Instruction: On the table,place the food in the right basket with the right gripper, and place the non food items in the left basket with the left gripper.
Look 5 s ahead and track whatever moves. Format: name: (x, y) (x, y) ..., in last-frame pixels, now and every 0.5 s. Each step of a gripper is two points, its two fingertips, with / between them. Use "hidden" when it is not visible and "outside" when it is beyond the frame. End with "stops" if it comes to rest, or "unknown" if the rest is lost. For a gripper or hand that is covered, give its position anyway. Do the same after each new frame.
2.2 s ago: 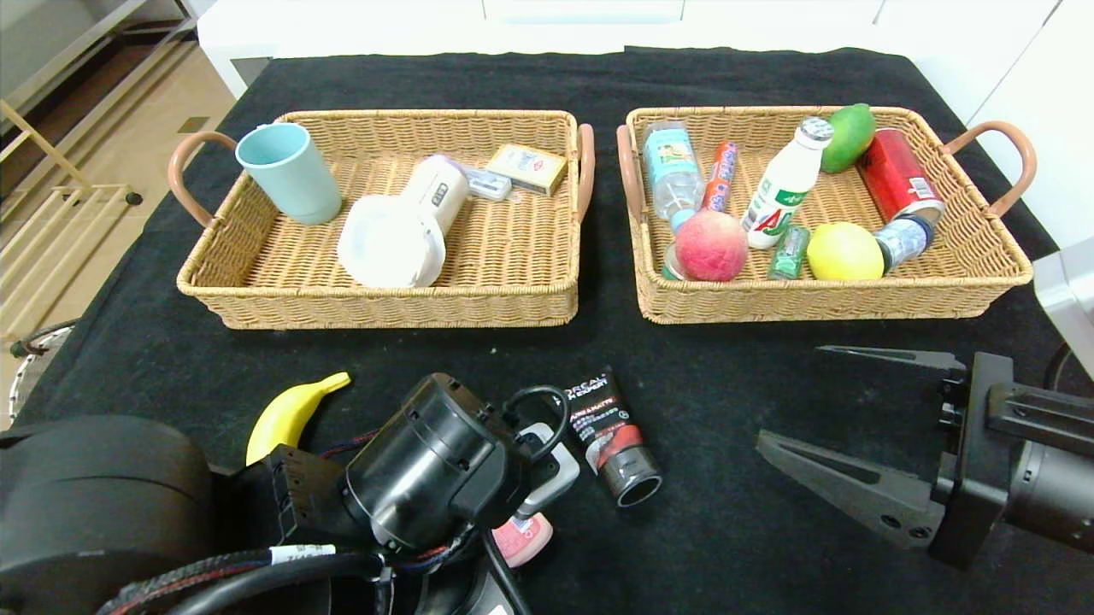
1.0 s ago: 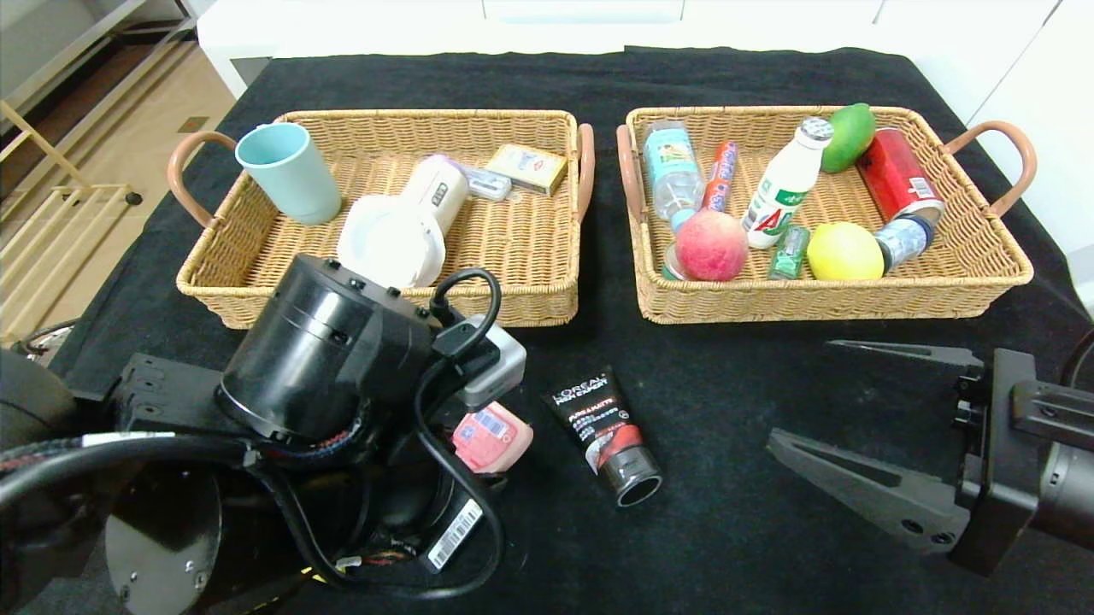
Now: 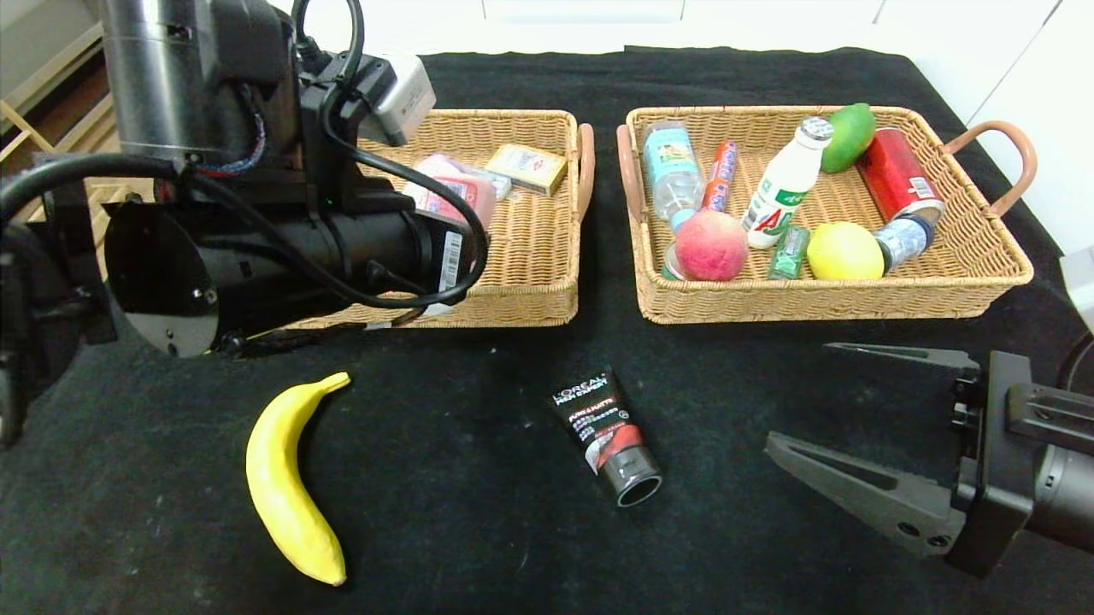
pink bottle with white cap: (451, 210) (466, 164) (480, 181) (497, 222) (503, 224) (503, 224) (503, 224) hidden hidden (503, 224) (503, 224)
robot's left gripper: (431, 226)/(478, 241) (447, 164)/(493, 172) (462, 179)/(504, 187) (453, 181)/(522, 193) (460, 198)/(544, 217) (490, 253)/(592, 261) (485, 339)/(595, 325) (509, 406)/(618, 373) (524, 435)/(632, 395) (545, 447)/(649, 408) (553, 447)/(655, 411)
robot's right gripper: (779, 440)/(831, 354) (779, 438)/(831, 352) (779, 438)/(832, 352) (779, 436)/(832, 351) (782, 430)/(835, 347) (789, 415)/(843, 336) (790, 411)/(845, 333) (802, 390)/(859, 318) (824, 372)/(881, 301) (830, 367)/(888, 297) (837, 357)/(896, 290)

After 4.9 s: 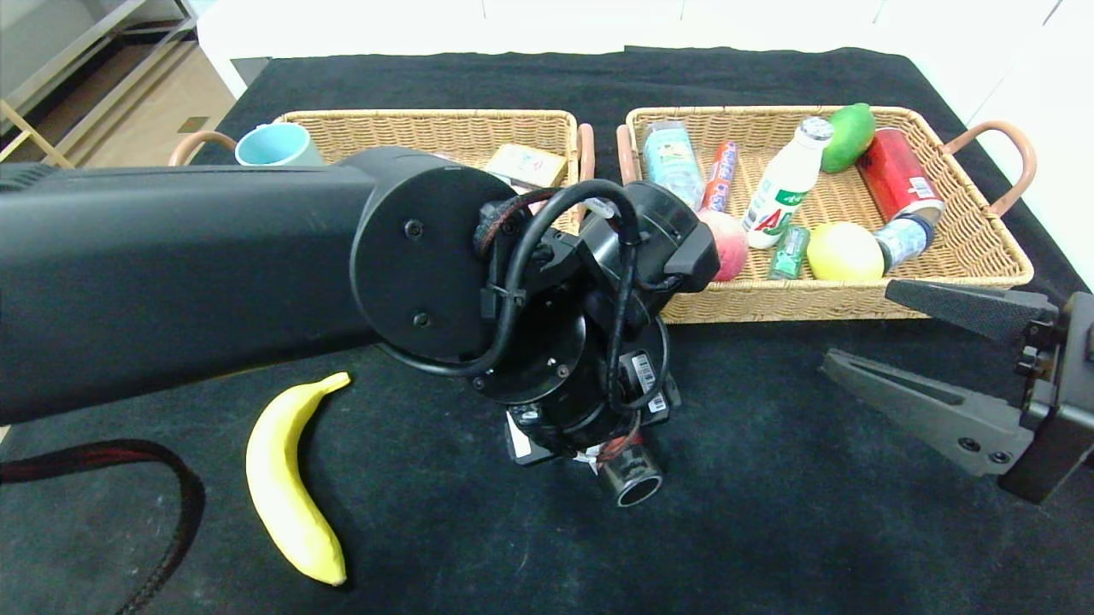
black L'Oreal tube: (607, 436) (607, 436) (607, 437) (607, 438) (607, 439) (604, 436) (588, 411) (555, 355) (519, 271) (482, 181) (484, 157)
robot's left gripper: (551, 448)/(654, 411) (554, 451)/(655, 416) (557, 451)/(655, 417) (575, 447)/(632, 428) (584, 448)/(623, 434) (584, 452)/(623, 438) (577, 432)/(614, 419) (550, 377)/(591, 367) (481, 269)/(518, 261) (442, 153)/(475, 150) (476, 170)/(505, 169)
robot's right gripper: (836, 359)/(895, 291) (840, 352)/(900, 287) (837, 355)/(897, 290) (836, 356)/(896, 291) (828, 363)/(888, 297) (824, 367)/(884, 300) (825, 369)/(884, 302) stops

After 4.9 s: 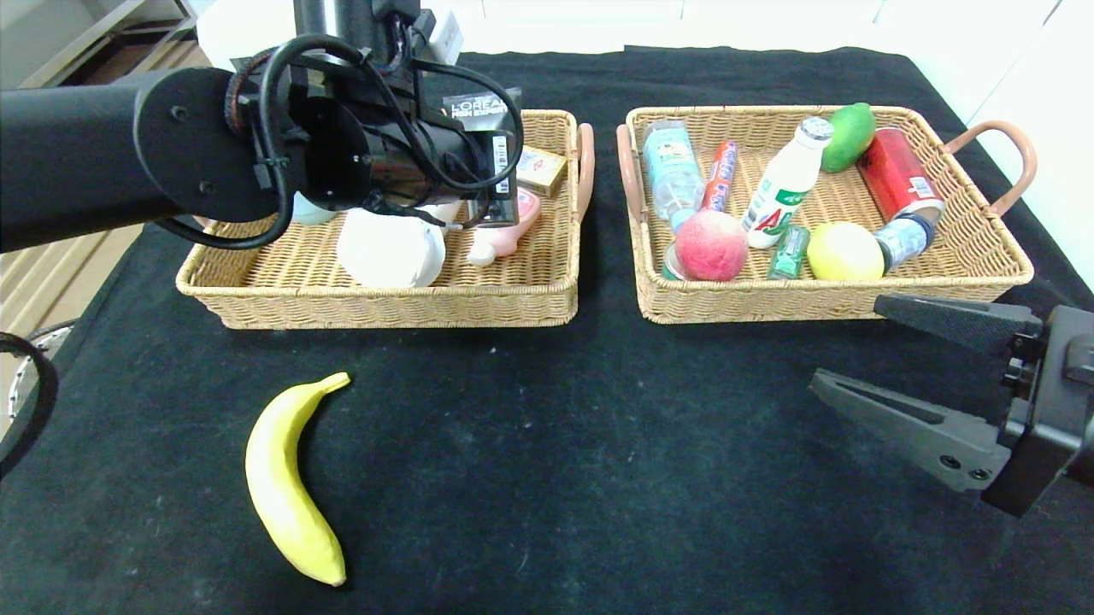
black L'Oreal tube: (482, 154) (506, 192) (540, 235) stops
robot's left gripper: (473, 165)/(502, 164) (482, 190)/(513, 190) (466, 197)/(529, 196) (439, 204)/(517, 205) (376, 280)/(480, 279) (302, 367)/(416, 352) (234, 451)/(356, 432) (217, 494)/(334, 461) (211, 514)/(325, 478) (239, 514)/(346, 480) (266, 510)/(325, 492)
robot's right gripper: (824, 378)/(884, 306) (825, 375)/(884, 304) (826, 374)/(885, 303) (827, 373)/(887, 303) (824, 379)/(883, 306) (823, 378)/(882, 306) (820, 383)/(879, 309) (814, 389)/(873, 315) stops

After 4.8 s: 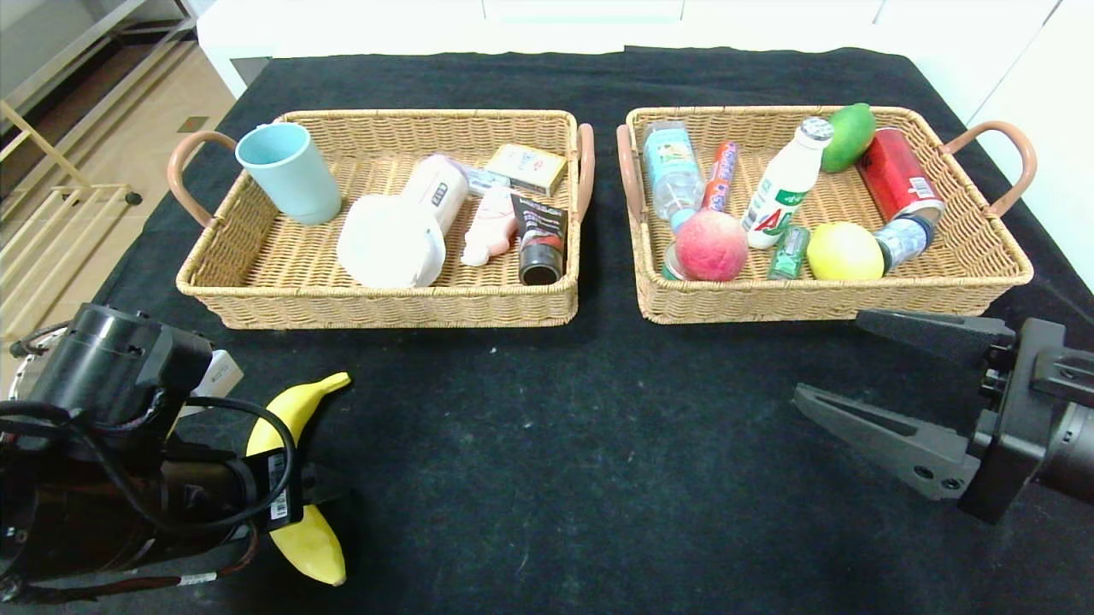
yellow banana: (289, 480) (300, 480) (303, 482) (331, 467) (416, 431) (560, 408) (667, 414) (693, 431) (709, 444) (710, 453) (716, 463)
robot's left gripper: (252, 513)/(337, 486) (277, 508)/(317, 495) (279, 511)/(318, 499) (288, 482)/(327, 473) (390, 452)/(426, 447) (549, 414)/(588, 412) (654, 429)/(697, 427) (684, 438)/(724, 437) (680, 453)/(719, 453) (668, 455)/(731, 456) (650, 450)/(742, 455)
robot's right gripper: (807, 392)/(866, 319) (808, 392)/(866, 319) (808, 392)/(867, 319) (813, 387)/(872, 314) (824, 377)/(882, 304) (834, 372)/(892, 298) (837, 369)/(896, 296) (845, 365)/(904, 291) (845, 370)/(902, 294) (841, 376)/(898, 298) (839, 379)/(896, 301)

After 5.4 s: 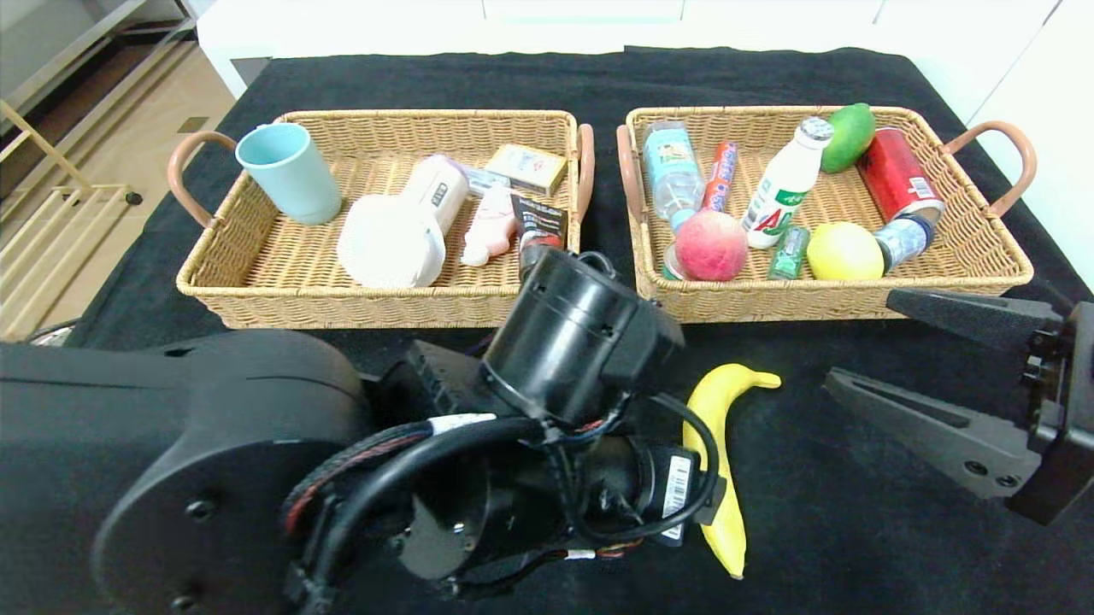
robot's left gripper: (607, 453)/(712, 484) (536, 459)/(630, 536) (493, 440)/(577, 517) (465, 436)/(547, 517) (453, 424)/(536, 502) (439, 413)/(523, 490) (422, 395)/(507, 472) (410, 381)/(497, 459) (405, 380)/(492, 460) stops
robot's right gripper: (839, 377)/(896, 301) (817, 389)/(875, 315) (796, 403)/(856, 330) (762, 407)/(839, 345) (749, 426)/(850, 393) (715, 433)/(827, 429) (681, 436)/(791, 439) (667, 448)/(773, 449) (679, 456)/(749, 455) (693, 461)/(728, 460) (693, 462)/(728, 461)

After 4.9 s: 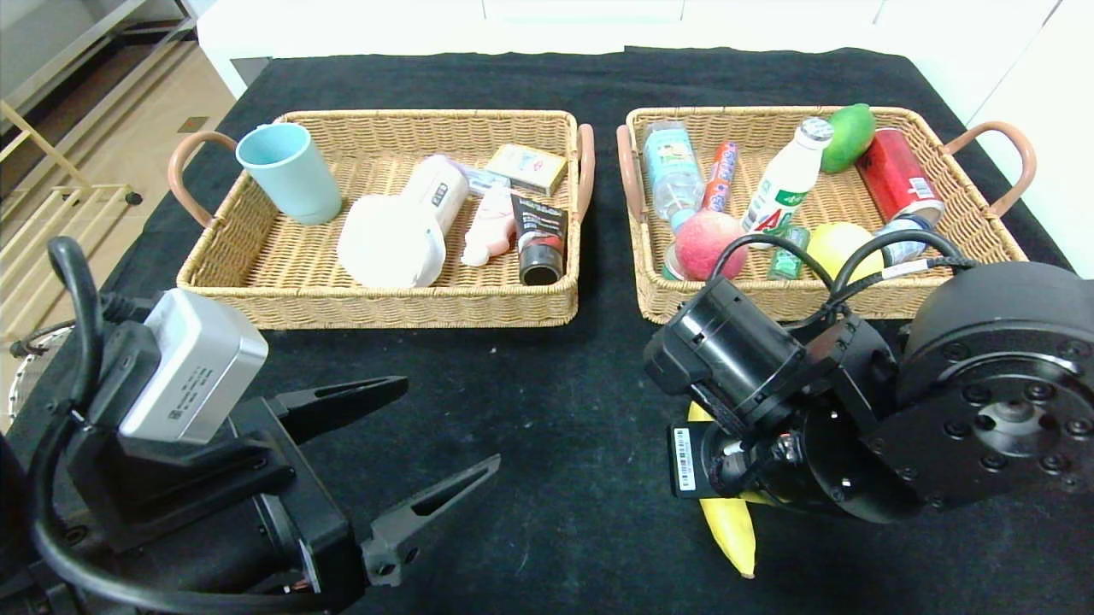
yellow banana: (720, 461) (721, 464) (754, 449) (821, 393) (899, 301) (907, 236) (868, 207) (852, 205) (838, 207) (827, 208) (826, 208)
robot's right gripper: (693, 462)/(728, 461) (695, 462)/(730, 462) (723, 446)/(761, 445) (784, 395)/(825, 395) (863, 300)/(904, 305) (874, 235)/(911, 244) (843, 201)/(876, 211) (824, 189)/(855, 199) (823, 178)/(854, 189) (805, 175)/(870, 199) (800, 177)/(882, 206)

